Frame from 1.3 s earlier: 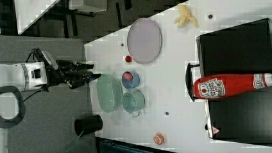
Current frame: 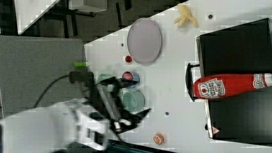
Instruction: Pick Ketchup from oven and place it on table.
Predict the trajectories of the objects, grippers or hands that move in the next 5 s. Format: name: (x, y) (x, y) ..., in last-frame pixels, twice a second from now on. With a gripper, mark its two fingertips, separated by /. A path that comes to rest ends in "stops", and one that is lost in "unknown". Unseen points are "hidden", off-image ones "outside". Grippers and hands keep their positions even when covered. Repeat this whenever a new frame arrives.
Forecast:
red plush ketchup bottle: (230, 85) (230, 85) (230, 84) (230, 80) (229, 80) (226, 79) (182, 69) (152, 69) (129, 69) (144, 73) (160, 76)
black robot gripper: (139, 82)/(151, 109) (185, 75)/(196, 106) (207, 73)/(215, 102) (211, 76)/(214, 96) (207, 78)/(211, 98) (201, 79)/(206, 99) (163, 69)/(170, 88) (139, 71)/(146, 87) (121, 73)/(128, 86) (135, 75)/(143, 88) (149, 77)/(158, 90)

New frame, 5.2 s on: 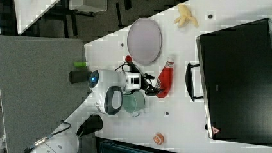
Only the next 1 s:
black robot gripper: (155, 77)/(164, 90) (119, 64)/(130, 77) (79, 61)/(91, 77)

